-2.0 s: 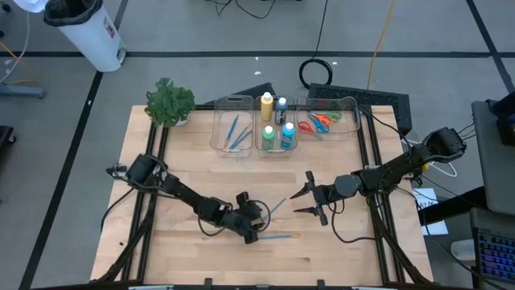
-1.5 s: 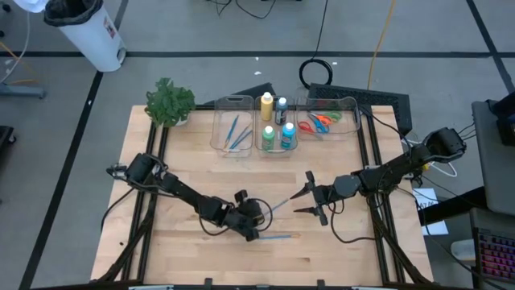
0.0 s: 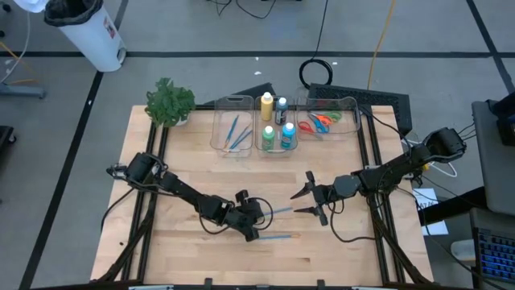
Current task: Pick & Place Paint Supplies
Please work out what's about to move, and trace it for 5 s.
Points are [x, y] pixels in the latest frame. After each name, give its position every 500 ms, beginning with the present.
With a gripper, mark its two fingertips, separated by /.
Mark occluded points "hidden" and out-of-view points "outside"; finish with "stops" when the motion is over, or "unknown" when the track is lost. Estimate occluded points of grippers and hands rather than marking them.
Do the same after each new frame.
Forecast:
blue paintbrush: [272, 213] [271, 216] [269, 220] [267, 227] [261, 231] [257, 225] [256, 218] [256, 214] [256, 213] [256, 213] [261, 211]
robot's left gripper: [254, 217]/[254, 217] [254, 220]/[254, 220] [255, 222]/[255, 222] [256, 230]/[256, 230] [254, 242]/[254, 242] [246, 223]/[246, 223] [251, 216]/[251, 216] stops
robot's right gripper: [294, 211]/[291, 199] [294, 211]/[291, 199] [294, 211]/[291, 200] [294, 211]/[291, 200] [298, 205]/[296, 194] [293, 206]/[291, 195] [283, 210]/[280, 199] [266, 221]/[262, 205] [265, 213]/[263, 200] [265, 209]/[263, 200] [266, 208]/[266, 207]

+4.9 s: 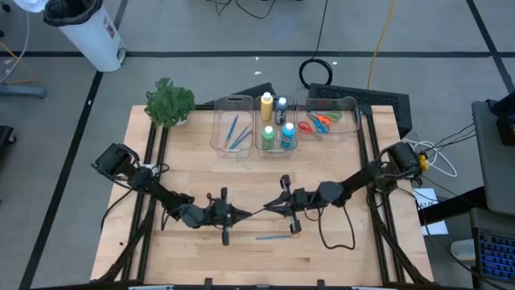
blue paintbrush: [256, 213] [281, 205] [284, 207] [283, 207] [273, 222] [261, 196] [251, 175] [248, 182] [245, 199] [242, 216] [243, 217]
robot's left gripper: [251, 215]/[251, 215] [258, 205]/[259, 216] [279, 209]/[280, 223] [278, 212]/[278, 214] [277, 223]/[277, 224] [271, 206]/[271, 206] [254, 167]/[254, 168] [253, 180]/[253, 181] [251, 211]/[250, 212] [244, 227]/[244, 228] [245, 224]/[245, 225]
robot's right gripper: [264, 208]/[264, 207] [277, 206]/[277, 206] [276, 211]/[276, 211] [276, 211]/[276, 210] [298, 201]/[297, 194] [311, 195]/[309, 188] stops

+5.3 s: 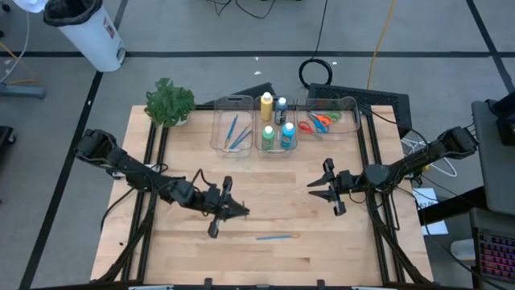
blue paintbrush: [245, 211] [248, 198] [246, 196] [232, 172] [223, 163] [229, 143] [235, 128] [239, 127] stops
robot's left gripper: [249, 212]/[249, 214] [252, 199]/[252, 200] [251, 199]/[251, 200] [237, 174]/[238, 175] [218, 158]/[219, 158] [231, 147]/[231, 148] [233, 121]/[234, 121] [233, 123]/[240, 126] [234, 124]/[245, 131] [243, 149]/[250, 160] [243, 161]/[250, 174]
robot's right gripper: [309, 192]/[307, 186] [309, 192]/[307, 187] [309, 192]/[307, 187] [308, 192]/[307, 187] [308, 192]/[307, 187] [308, 192]/[307, 186] [308, 191]/[307, 186] [308, 191]/[307, 186] [308, 191]/[307, 186] [321, 228]/[316, 219] [304, 245]/[300, 233]

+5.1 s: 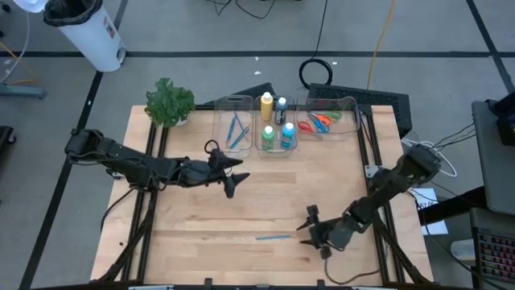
blue paintbrush: [278, 237] [278, 237] [278, 240] [281, 226] [290, 197] [293, 184] [294, 181] [294, 180] [292, 181] [287, 183] [281, 185]
robot's left gripper: [243, 161]/[250, 174] [243, 163]/[250, 175] [243, 163]/[250, 175] [243, 164]/[249, 176] [243, 164]/[249, 177] [250, 173]/[256, 185] [257, 174]/[262, 187] [262, 172]/[266, 187] stops
robot's right gripper: [301, 243]/[298, 231] [298, 237]/[296, 230] [298, 230]/[298, 230] [295, 224]/[295, 224] [301, 201]/[301, 201] [306, 187]/[306, 187] [306, 186]/[306, 186] [306, 184]/[306, 184] [303, 187]/[303, 187] [301, 188]/[301, 188] [290, 189]/[290, 189]

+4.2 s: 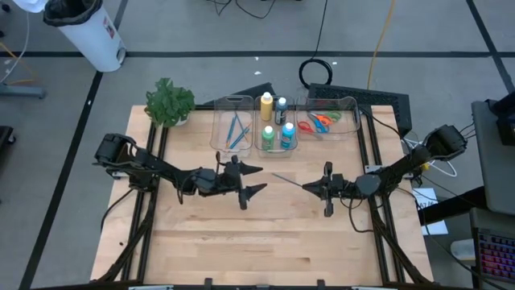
blue paintbrush: [291, 182] [285, 184] [278, 185] [272, 187] stops
robot's left gripper: [263, 169]/[267, 185] [265, 173]/[267, 189] [265, 173]/[267, 190] [265, 173]/[267, 190] [265, 177]/[266, 187] [266, 182]/[266, 183] stops
robot's right gripper: [303, 187]/[303, 187] [298, 189]/[298, 189] [286, 189]/[286, 189] [284, 190]/[284, 190] [284, 191]/[284, 191] [284, 191]/[284, 191] [284, 193]/[284, 189] [291, 195]/[291, 181] [306, 189]/[306, 176] [315, 186]/[315, 173] [318, 194]/[316, 181]

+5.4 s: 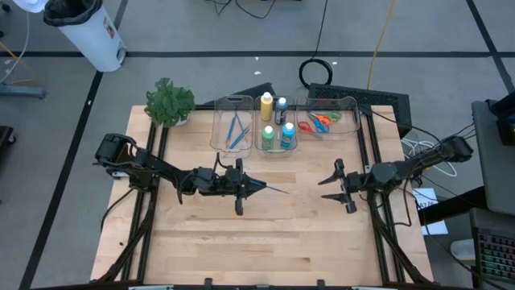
blue paintbrush: [270, 187] [270, 187] [264, 173] [254, 157] [242, 143] [230, 128] [227, 125] [228, 129] stops
robot's left gripper: [266, 184]/[266, 186] [266, 184]/[266, 186] [265, 176]/[265, 177] [250, 143]/[251, 144] [237, 117]/[238, 118] [223, 123]/[224, 123] [224, 129]/[225, 129] [228, 130]/[229, 130] [223, 127]/[234, 133] [229, 118]/[236, 127] [187, 124]/[183, 140]

